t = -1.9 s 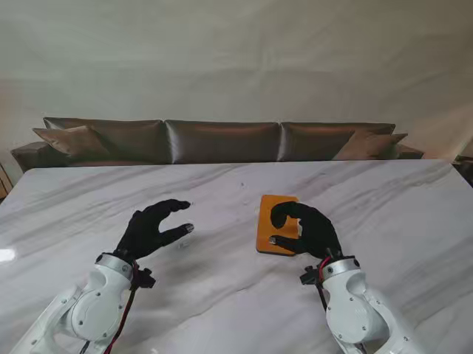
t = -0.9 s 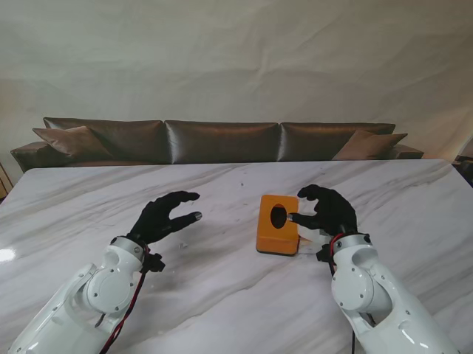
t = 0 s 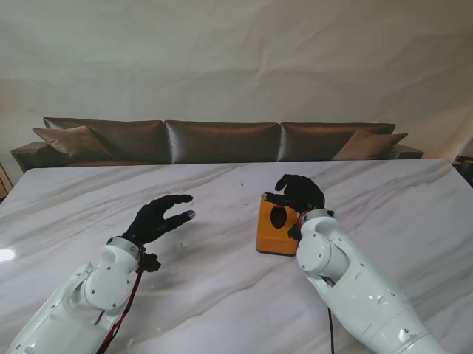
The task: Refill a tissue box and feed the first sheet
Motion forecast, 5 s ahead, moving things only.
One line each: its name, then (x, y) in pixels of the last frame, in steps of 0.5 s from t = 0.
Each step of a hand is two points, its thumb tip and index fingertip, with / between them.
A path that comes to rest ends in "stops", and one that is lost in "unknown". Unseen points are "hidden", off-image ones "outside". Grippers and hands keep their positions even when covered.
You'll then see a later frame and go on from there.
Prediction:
orange tissue box cover: (278, 225) (278, 225) (273, 225) (256, 231) (253, 232) (251, 232) (251, 232) (248, 233) (235, 239) (222, 247) (217, 258)
black tissue box base: (277, 231) (277, 231) (272, 231) (255, 237) (253, 238) (251, 239) (251, 239) (248, 239) (235, 246) (222, 253) (218, 264)
left robot hand: (194, 214)/(192, 198) (193, 215)/(191, 200) (190, 216)/(188, 201) (186, 218)/(184, 203) (187, 217)/(185, 203) (187, 217)/(186, 203) (187, 218)/(187, 205) (186, 218)/(185, 206) (185, 218)/(184, 206) stops
right robot hand: (263, 196)/(276, 188) (251, 202)/(264, 195) (239, 211)/(251, 205) (223, 220)/(230, 212) (236, 217)/(249, 199) (246, 218)/(265, 192) (250, 226)/(274, 202) (247, 228)/(266, 207) (234, 232)/(244, 212) (223, 236)/(223, 219) (211, 247)/(207, 230)

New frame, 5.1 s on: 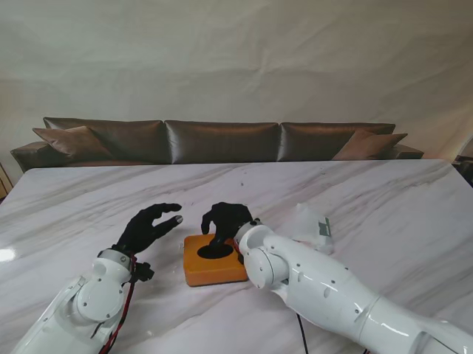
orange tissue box cover: (217, 259) (217, 261) (217, 261) (217, 261) (217, 260) (217, 260) (220, 260) (223, 258) (232, 241) (243, 219) (248, 211)
black tissue box base: (217, 265) (217, 268) (217, 268) (217, 268) (217, 267) (217, 267) (220, 267) (223, 265) (228, 248) (234, 227) (235, 216)
left robot hand: (181, 218)/(180, 207) (180, 218)/(180, 208) (183, 218)/(182, 206) (184, 221)/(184, 209) (185, 221)/(185, 209) (183, 222)/(183, 210) (184, 223)/(185, 211) (181, 226)/(182, 213) (198, 229)/(196, 210) (221, 233)/(214, 206) (234, 233)/(224, 204)
right robot hand: (210, 249)/(205, 232) (205, 246)/(202, 225) (202, 251)/(208, 226) (204, 265)/(211, 240) (202, 268)/(209, 243) (202, 271)/(208, 246) (210, 285)/(208, 254) (221, 283)/(212, 252) (230, 264)/(227, 233) (239, 239)/(246, 209) (241, 229)/(256, 200)

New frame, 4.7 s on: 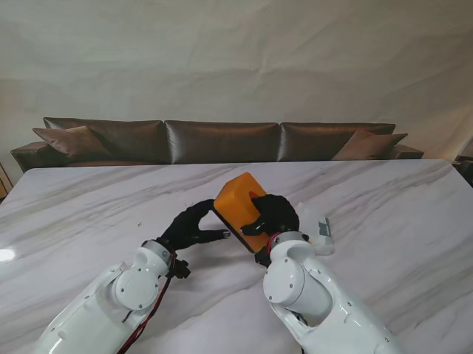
orange tissue box cover: (248, 212) (249, 210) (245, 211) (239, 214) (236, 213) (234, 213) (231, 214) (229, 214) (226, 214) (223, 214) (228, 215)
black tissue box base: (236, 220) (235, 213) (231, 212) (224, 213) (221, 211) (219, 212) (217, 212) (214, 213) stops
left robot hand: (229, 234)/(220, 204) (237, 232)/(227, 204) (240, 236)/(229, 207) (238, 241)/(226, 213) (236, 242)/(224, 213) (235, 245)/(222, 214) (234, 247)/(220, 215) (233, 247)/(217, 215) (233, 247)/(214, 216) (232, 247)/(212, 217) (235, 251)/(216, 217)
right robot hand: (242, 230)/(253, 200) (240, 228)/(258, 201) (236, 230)/(258, 204) (230, 233)/(252, 208) (226, 233)/(250, 208) (222, 235)/(247, 209) (220, 236)/(245, 210) (216, 237)/(242, 210) (212, 237)/(239, 209) (209, 238)/(237, 209) (215, 240)/(241, 208)

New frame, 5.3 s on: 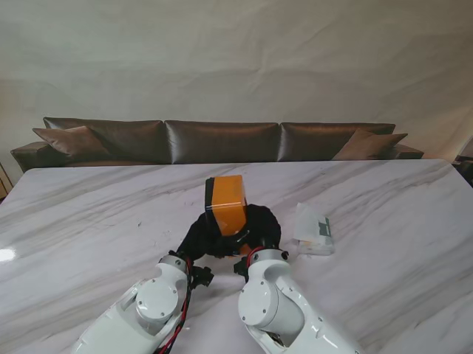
orange tissue box cover: (232, 215) (255, 215) (266, 217) (273, 218) stops
black tissue box base: (214, 215) (214, 215) (198, 226) (186, 233) (177, 239) (173, 248) (172, 264) (174, 268) (176, 270) (177, 273) (180, 280)
left robot hand: (237, 252)/(219, 217) (230, 253)/(224, 221) (204, 262)/(202, 221) (183, 270)/(185, 223) (171, 273)/(174, 226) (166, 284)/(170, 236) (163, 301)/(168, 250) (167, 303)/(169, 252) (169, 301)/(171, 253) (171, 298)/(172, 253) (173, 297)/(173, 253)
right robot hand: (220, 240)/(245, 207) (245, 241)/(263, 211) (255, 243)/(275, 213) (261, 244)/(282, 214) stops

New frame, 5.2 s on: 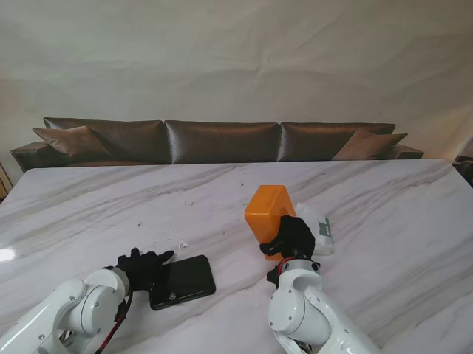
orange tissue box cover: (272, 221) (266, 216) (259, 211) (251, 205) (248, 205) (248, 208) (245, 207) (243, 205) (238, 201) (229, 197) (230, 208)
left robot hand: (174, 296)/(173, 253) (183, 279)/(180, 232) (209, 266)/(206, 217) (236, 254)/(231, 201) (247, 249)/(239, 202) (251, 247)/(241, 207) (247, 245)/(236, 208) (241, 243)/(230, 208) (235, 238)/(223, 206) (226, 231)/(216, 200) (218, 237)/(221, 203)
right robot hand: (260, 246)/(282, 218) (251, 240)/(277, 211) (242, 233)/(271, 206) (232, 227)/(264, 202) (228, 225)/(261, 202) (225, 219)/(259, 208) (226, 216)/(255, 210) (228, 214)/(252, 209) (233, 214)/(249, 214) (248, 224)/(251, 233) (259, 231)/(263, 225)

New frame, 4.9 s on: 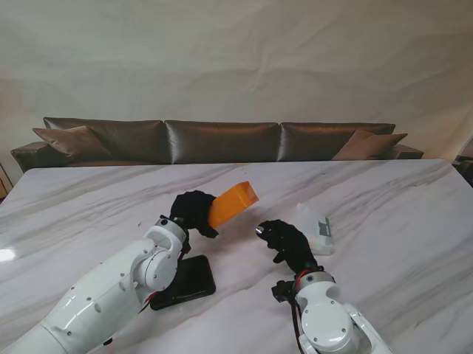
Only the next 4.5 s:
orange tissue box cover: (229, 206) (233, 219) (238, 219) (242, 223) (246, 234) stops
left robot hand: (217, 235)/(219, 201) (223, 243)/(228, 209) (228, 244)/(234, 210) (233, 249)/(237, 220) (238, 252)/(237, 237) (237, 241)/(235, 224) (223, 231)/(220, 202) (212, 232)/(206, 194) (210, 236)/(204, 200) (209, 237)/(202, 204)
right robot hand: (257, 230)/(261, 225) (265, 235)/(269, 226) (266, 235)/(269, 228) (267, 235)/(271, 229) (268, 235)/(274, 227) (275, 234)/(286, 217) (287, 233)/(302, 202) (292, 237)/(304, 204) (295, 244)/(304, 211) (309, 249)/(308, 212)

